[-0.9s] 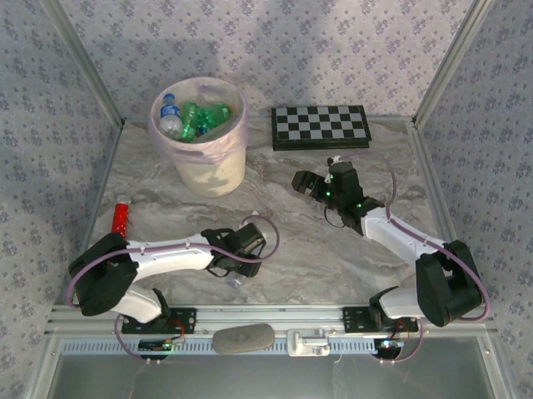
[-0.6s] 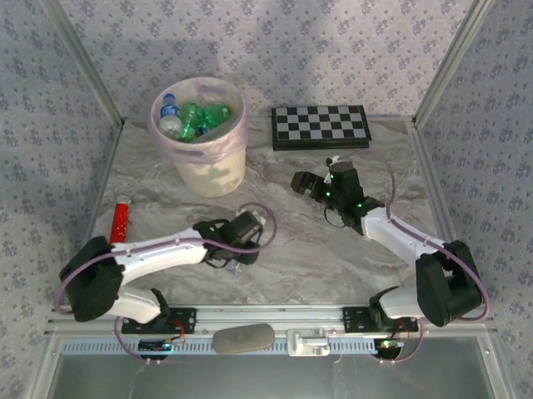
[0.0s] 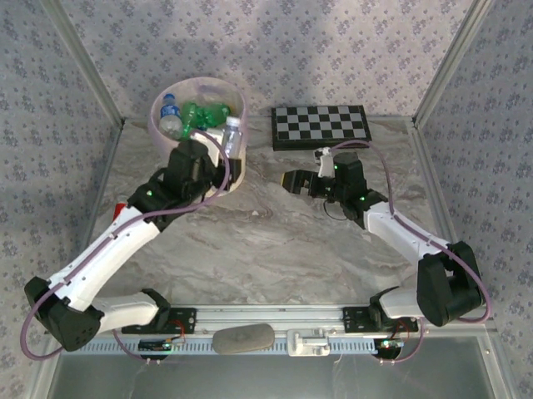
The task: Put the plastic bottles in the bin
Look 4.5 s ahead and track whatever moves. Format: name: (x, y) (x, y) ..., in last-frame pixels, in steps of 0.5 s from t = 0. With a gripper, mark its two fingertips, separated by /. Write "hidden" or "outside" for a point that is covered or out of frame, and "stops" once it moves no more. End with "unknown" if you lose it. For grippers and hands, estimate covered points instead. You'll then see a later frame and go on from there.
clear plastic bottle with white cap: (229, 150) (205, 94) (192, 92) (190, 99) (201, 121) stops
robot's left gripper: (221, 157)/(236, 161) (195, 99)/(213, 102) (181, 93)/(198, 98) (183, 104)/(201, 107) (173, 106)/(206, 108) (137, 140)/(173, 135) (140, 193)/(172, 184) (148, 193)/(178, 189) stops
robot's right gripper: (283, 178)/(302, 181) (255, 187)/(272, 181) (249, 189)/(266, 181) (250, 189)/(268, 182) (256, 186)/(277, 179) (322, 167)/(349, 172) (356, 186)/(385, 190) stops

